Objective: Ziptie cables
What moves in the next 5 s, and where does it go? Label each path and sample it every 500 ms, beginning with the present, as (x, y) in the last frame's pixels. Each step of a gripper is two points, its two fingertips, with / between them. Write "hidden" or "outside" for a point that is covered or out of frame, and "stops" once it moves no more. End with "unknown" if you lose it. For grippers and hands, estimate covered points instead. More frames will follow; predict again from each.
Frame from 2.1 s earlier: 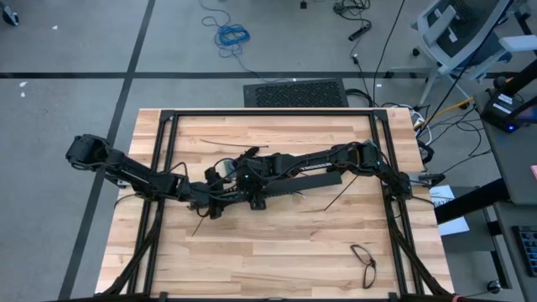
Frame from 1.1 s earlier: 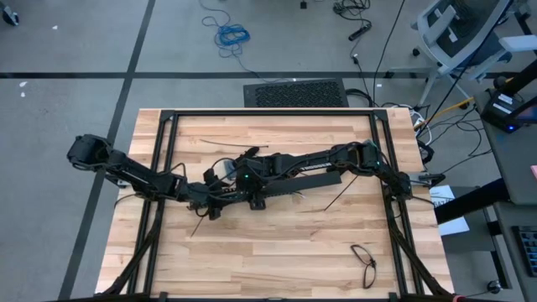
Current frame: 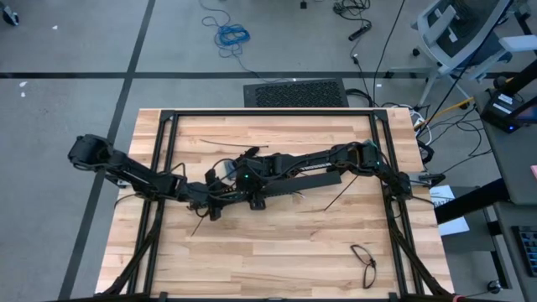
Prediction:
robot's left gripper: (233, 188)/(235, 202) (234, 187)/(236, 201) (234, 188)/(236, 199) (234, 188)/(236, 198) (234, 187)/(236, 198) (234, 189)/(236, 200) (232, 185)/(235, 195) (234, 187)/(236, 197) (234, 186)/(237, 201) (235, 187)/(236, 207) (227, 194)/(224, 215)

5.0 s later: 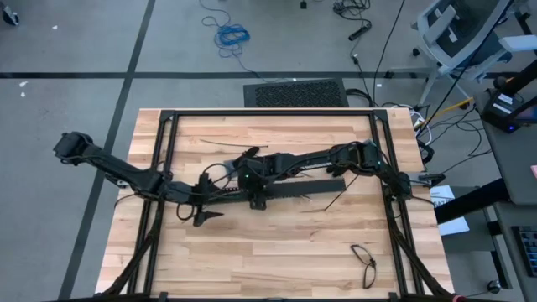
robot's left gripper: (227, 194)/(224, 215) (224, 187)/(224, 208) (232, 181)/(235, 201) (239, 189)/(241, 209) (241, 182)/(244, 202) (242, 183)/(245, 203) (243, 186)/(244, 204) (245, 182)/(246, 198) (245, 184)/(245, 201) stops
robot's right gripper: (250, 197)/(250, 185) (260, 199)/(260, 187) (261, 203)/(261, 191) (258, 201)/(258, 189) stops

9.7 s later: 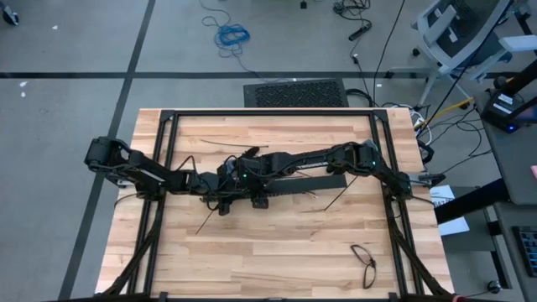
black zip tie: (214, 210) (214, 210) (214, 210) (214, 209) (213, 209) (212, 208) (213, 208) (213, 208) (214, 204) (205, 202) (202, 200)
robot's left gripper: (243, 185)/(244, 197) (243, 185)/(244, 197) (243, 185)/(244, 197) (243, 185)/(244, 197) (242, 185)/(243, 197) (241, 184)/(241, 196) (242, 183)/(242, 195) (242, 182)/(242, 194) (240, 177)/(242, 194) (232, 173)/(234, 192) (222, 172)/(224, 191)

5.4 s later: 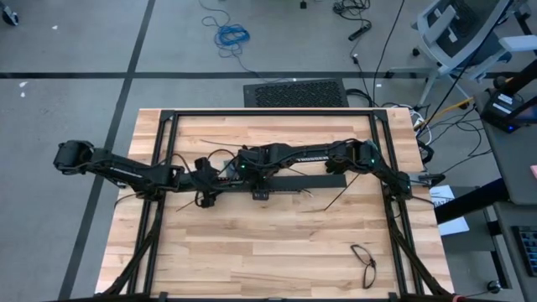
black zip tie: (201, 198) (204, 201) (206, 203) (208, 202) (210, 202) (209, 203) stops
robot's left gripper: (220, 171)/(223, 190) (223, 175)/(225, 194) (223, 181)/(226, 199) (227, 173)/(233, 190) (232, 178)/(234, 197) (231, 180)/(233, 199) (235, 182)/(237, 199) (234, 182)/(236, 198) stops
robot's right gripper: (256, 192)/(256, 180) (247, 192)/(247, 180) (248, 192)/(248, 180) (248, 191)/(248, 179) (248, 191)/(248, 180) (248, 190)/(248, 178) (248, 190)/(248, 178) (248, 190)/(248, 178) (249, 190)/(248, 178) (248, 190)/(248, 178) (244, 191)/(244, 179)

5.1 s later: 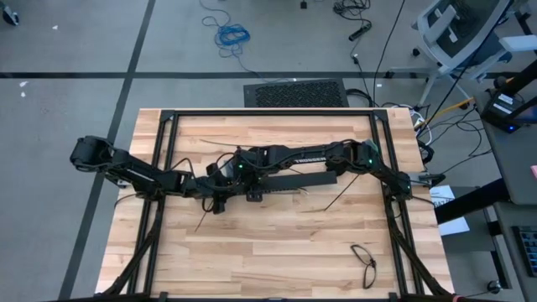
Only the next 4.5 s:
robot's left gripper: (233, 182)/(236, 195) (233, 182)/(236, 195) (234, 184)/(236, 198) (232, 180)/(235, 200) (232, 181)/(233, 202) (219, 178)/(222, 199) (223, 177)/(227, 197) (224, 187)/(225, 207) (222, 181)/(225, 202) (225, 178)/(227, 199)

